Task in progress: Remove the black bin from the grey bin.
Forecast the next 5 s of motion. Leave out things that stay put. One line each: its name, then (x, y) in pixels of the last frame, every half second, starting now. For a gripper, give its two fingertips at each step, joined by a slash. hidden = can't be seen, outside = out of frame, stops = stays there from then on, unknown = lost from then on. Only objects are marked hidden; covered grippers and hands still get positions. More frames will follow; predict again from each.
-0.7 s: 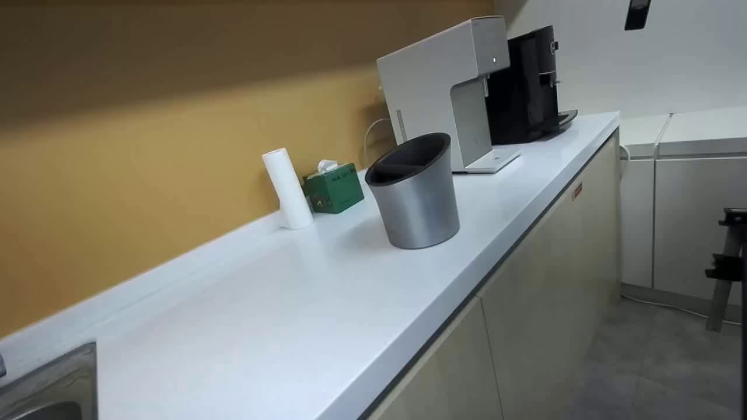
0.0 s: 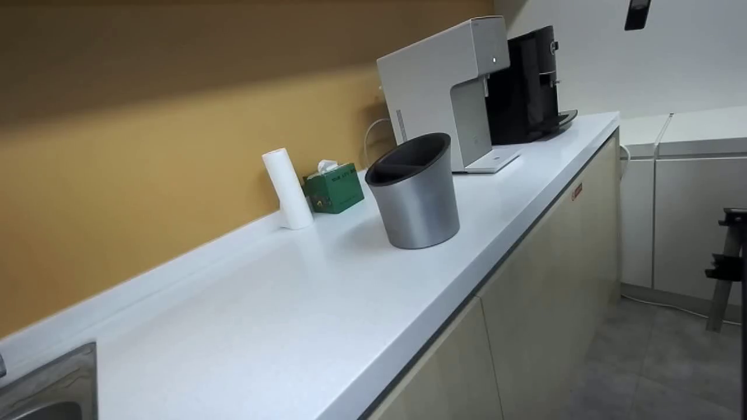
gripper: (636, 23)/(636, 27) (615, 25)/(613, 33) (547, 48)/(546, 66) (488, 105)/(489, 129) (469, 123)/(468, 144) (438, 124)/(414, 154) (428, 108)/(391, 140) (422, 109)/(386, 144) (405, 128)/(370, 158) (409, 132)/(377, 157) (415, 144)/(382, 167)

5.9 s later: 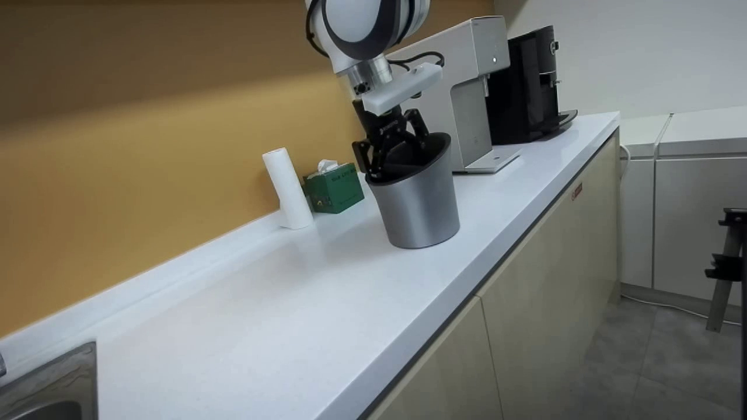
black bin: (412, 188) (412, 187) (409, 179) (401, 161) (385, 134) (361, 112) (344, 130) (349, 181) (352, 214) (355, 229) (359, 239)
gripper: (418, 162)/(387, 185) (411, 174)/(393, 187) (399, 182)/(392, 187) (386, 178)/(385, 179) (375, 149)/(374, 150) (339, 118)/(338, 119) (322, 141)/(321, 142) (330, 200)/(329, 201) (329, 229)/(327, 230) (335, 240)/(334, 241) (340, 249)/(338, 250)

